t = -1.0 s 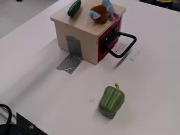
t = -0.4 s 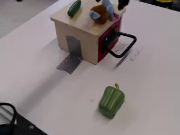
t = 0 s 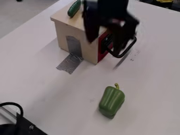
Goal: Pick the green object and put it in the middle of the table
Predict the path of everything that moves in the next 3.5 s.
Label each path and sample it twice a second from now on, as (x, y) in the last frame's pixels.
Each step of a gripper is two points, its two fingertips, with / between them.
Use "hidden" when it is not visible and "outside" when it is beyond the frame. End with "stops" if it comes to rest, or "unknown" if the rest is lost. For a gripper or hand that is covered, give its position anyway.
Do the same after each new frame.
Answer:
green bell pepper: (112, 102) (113, 102) (116, 102) (116, 102) (111, 99) (84, 62) (50, 69) (47, 82)
black robot gripper: (90, 43)/(116, 55) (81, 92)/(104, 106) (94, 101)/(116, 116) (101, 99)/(123, 114) (98, 99)/(118, 114) (70, 63)/(91, 75) (37, 73)/(58, 82) (34, 87)/(55, 95)

